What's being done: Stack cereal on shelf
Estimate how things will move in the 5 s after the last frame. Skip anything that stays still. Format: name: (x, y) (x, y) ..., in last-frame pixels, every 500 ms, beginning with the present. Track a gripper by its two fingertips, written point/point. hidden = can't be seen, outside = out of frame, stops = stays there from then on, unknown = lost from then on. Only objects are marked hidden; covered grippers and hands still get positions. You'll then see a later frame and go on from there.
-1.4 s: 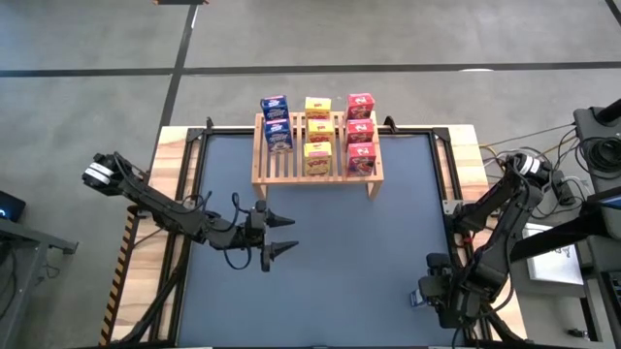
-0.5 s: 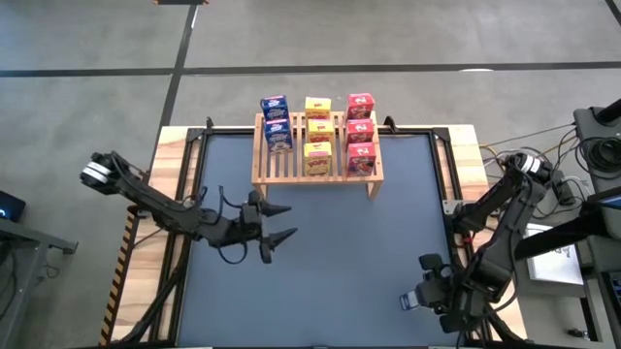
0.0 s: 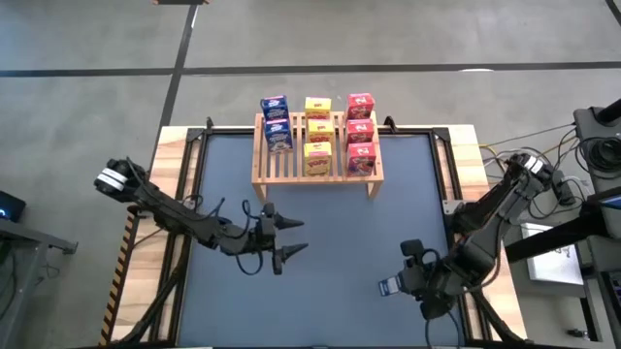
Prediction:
blue cereal box: (394, 284) (388, 278) (382, 272) (378, 268) (376, 268) (373, 267) (368, 265) (362, 263) (358, 259) (354, 258) (352, 259)
robot's left gripper: (304, 225)/(308, 244) (317, 233)/(321, 253) (324, 242)/(327, 263) (329, 247)/(330, 268) (335, 248)/(338, 275) (345, 255)/(346, 284) (347, 256)/(348, 285) (346, 248)/(350, 276) (346, 245)/(350, 274) stops
robot's right gripper: (404, 292)/(401, 281) (393, 280)/(389, 270) (389, 276)/(386, 265) (386, 272)/(383, 261) (385, 271)/(382, 261) (384, 272)/(381, 262) (384, 273)/(380, 262) (374, 270)/(371, 259) (365, 262)/(362, 251) stops

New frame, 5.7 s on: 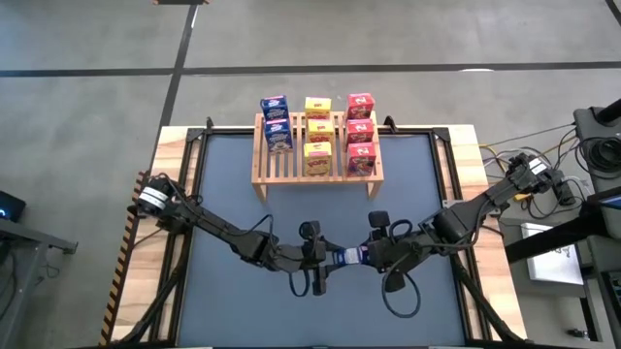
blue cereal box: (352, 255) (352, 255) (343, 238) (318, 213) (294, 187) (275, 166) (277, 162) stops
robot's left gripper: (346, 249)/(348, 261) (345, 249)/(347, 261) (331, 233)/(333, 246) (276, 194)/(278, 205) (269, 180)/(272, 190) (269, 170)/(271, 180) (268, 163)/(270, 172) (272, 160)/(274, 169) (277, 160)/(278, 169) (275, 158)/(277, 171) (271, 161)/(273, 174)
robot's right gripper: (360, 262)/(358, 251) (363, 267)/(358, 248) (384, 266)/(376, 241) (392, 252)/(388, 226) (391, 241)/(387, 215) stops

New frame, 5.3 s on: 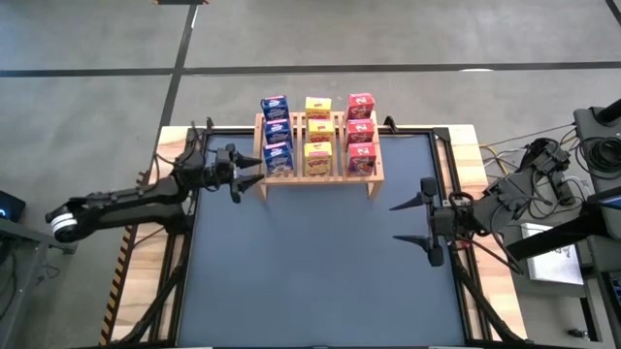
robot's left gripper: (263, 162)/(265, 175) (248, 158)/(249, 170) (240, 160)/(240, 161) (238, 170)/(238, 170) (240, 177)/(240, 177) stops
robot's right gripper: (392, 236)/(390, 211) (405, 211)/(406, 192) (419, 191)/(420, 181) (422, 190)/(422, 188) (410, 202)/(410, 202) (401, 211)/(402, 210) stops

